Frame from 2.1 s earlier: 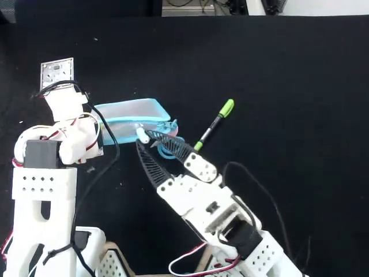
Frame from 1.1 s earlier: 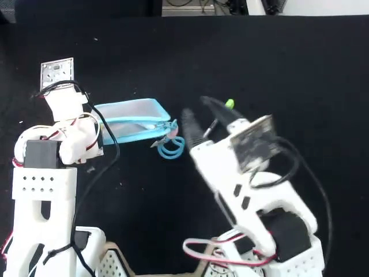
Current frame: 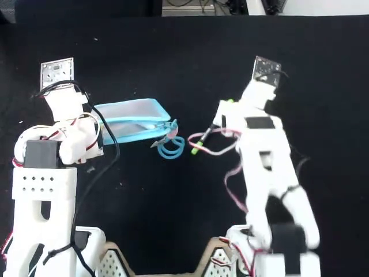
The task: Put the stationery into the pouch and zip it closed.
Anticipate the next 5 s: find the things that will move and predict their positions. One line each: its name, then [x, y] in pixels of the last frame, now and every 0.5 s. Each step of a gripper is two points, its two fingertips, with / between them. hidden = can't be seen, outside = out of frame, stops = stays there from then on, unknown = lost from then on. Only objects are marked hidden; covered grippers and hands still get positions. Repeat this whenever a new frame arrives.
green-capped marker pen: [213, 126] [213, 126] [213, 126] [218, 122] [214, 123] [199, 132] [174, 131] [158, 121] [142, 119] [127, 123] [127, 123]
right gripper: [222, 109]/[243, 114] [221, 105]/[240, 111] [222, 102]/[236, 107] [222, 98]/[232, 101] [214, 98]/[223, 99] [194, 104]/[206, 102] [171, 113]/[185, 106] [156, 113]/[172, 105] [144, 119]/[161, 108] [133, 130]/[150, 113] [141, 131]/[153, 121]

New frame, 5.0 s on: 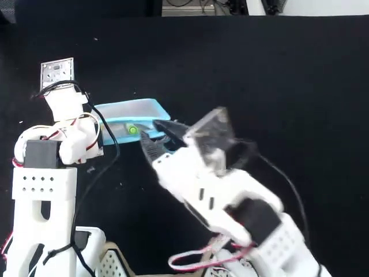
right gripper: [141, 131]/[153, 121] [124, 133]/[132, 122] [134, 127]/[144, 119] [147, 119]/[159, 112] [163, 110]/[176, 103] [152, 127]/[165, 119] [165, 136]/[177, 128] [171, 142]/[184, 133] [173, 141]/[188, 131] [171, 139]/[190, 128] [166, 137]/[191, 123]

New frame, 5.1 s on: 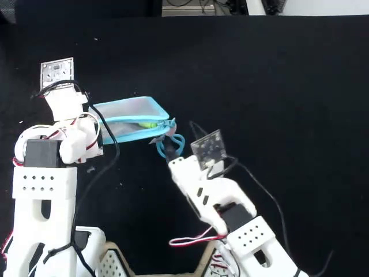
right gripper: [165, 137]/[191, 122] [164, 134]/[187, 113] [165, 134]/[184, 118] [171, 129]/[182, 117] [167, 134]/[177, 120] [158, 148]/[171, 136] [156, 149]/[171, 136] [154, 147]/[171, 135] [152, 143]/[169, 129] [158, 141]/[175, 123] [168, 138]/[186, 122]

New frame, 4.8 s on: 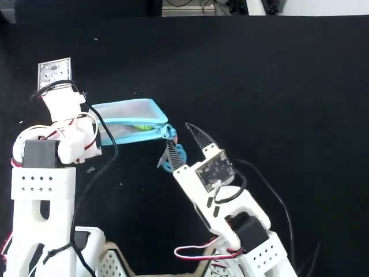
right gripper: [167, 139]/[186, 122] [169, 137]/[187, 122] [173, 136]/[192, 122] [178, 134]/[197, 121] [175, 135]/[190, 120] [168, 136]/[179, 121] [167, 138]/[177, 123] [174, 140]/[187, 125] [165, 142]/[183, 127] [164, 141]/[177, 131] [161, 138]/[171, 129]

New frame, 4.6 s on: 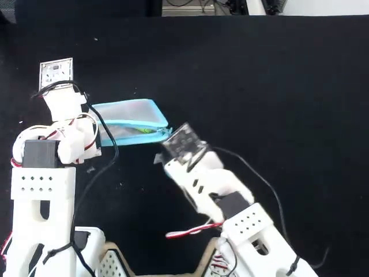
right gripper: [164, 141]/[176, 132] [161, 137]/[170, 128] [157, 133]/[164, 125] [134, 136]/[141, 126] [140, 143]/[147, 134] [151, 136]/[158, 128] [152, 134]/[162, 122] [158, 137]/[168, 124] [160, 139]/[173, 125] [160, 141]/[172, 128] [160, 141]/[176, 123]

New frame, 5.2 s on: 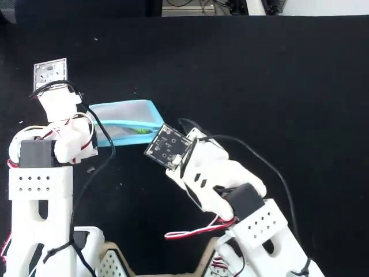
blue mesh zipper pouch: [125, 123] [125, 123] [125, 123] [125, 123] [125, 123] [124, 127] [128, 129] [124, 128] [119, 125] [111, 130] [100, 129]
green-capped marker pen: [123, 127] [123, 127] [123, 127] [123, 127] [123, 127] [122, 129] [123, 131] [121, 127] [120, 124] [110, 134] [103, 135]
left gripper: [82, 125]/[88, 125] [82, 125]/[88, 125] [82, 125]/[88, 125] [82, 125]/[88, 125] [82, 125]/[87, 125] [81, 125]/[86, 125] [83, 124]/[88, 124] [84, 117]/[89, 116] [84, 110]/[97, 110] [67, 92]/[97, 88] [47, 109]/[90, 103]
right gripper: [161, 141]/[179, 119] [160, 140]/[175, 122] [158, 139]/[171, 124] [160, 138]/[169, 126] [164, 136]/[170, 127] [157, 139]/[165, 125] [156, 147]/[167, 132] [155, 145]/[164, 132] [151, 148]/[160, 136] [147, 145]/[155, 133] [142, 139]/[150, 127]

